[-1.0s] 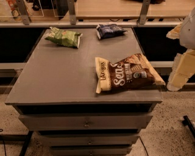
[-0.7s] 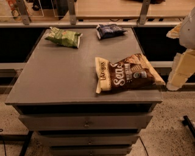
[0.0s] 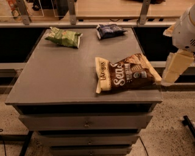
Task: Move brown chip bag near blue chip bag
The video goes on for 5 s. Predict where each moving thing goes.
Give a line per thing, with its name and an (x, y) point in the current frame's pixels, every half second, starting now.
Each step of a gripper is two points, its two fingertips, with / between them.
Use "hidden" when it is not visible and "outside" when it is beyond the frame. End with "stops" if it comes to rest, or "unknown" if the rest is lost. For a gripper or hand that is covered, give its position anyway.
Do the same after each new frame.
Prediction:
brown chip bag: (127, 74) (127, 74) (127, 74) (127, 74) (126, 74) (125, 75) (124, 76) (123, 74) (121, 68) (124, 55) (124, 45)
robot gripper: (165, 84)/(164, 34) (158, 84)/(157, 37) (151, 87)/(151, 44) (144, 90)/(143, 51) (137, 91)/(136, 58) (133, 85)/(134, 61) (132, 84)/(133, 63) (131, 81)/(133, 61) (129, 73)/(131, 56) (130, 56)/(133, 41) (131, 45)/(133, 32)

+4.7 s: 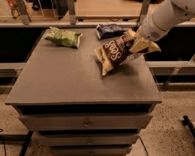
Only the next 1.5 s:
brown chip bag: (124, 51) (124, 42) (123, 35) (121, 32)
robot gripper: (131, 51)/(133, 37) (130, 42)/(133, 30) (130, 36)/(133, 25) (128, 33)/(131, 23)

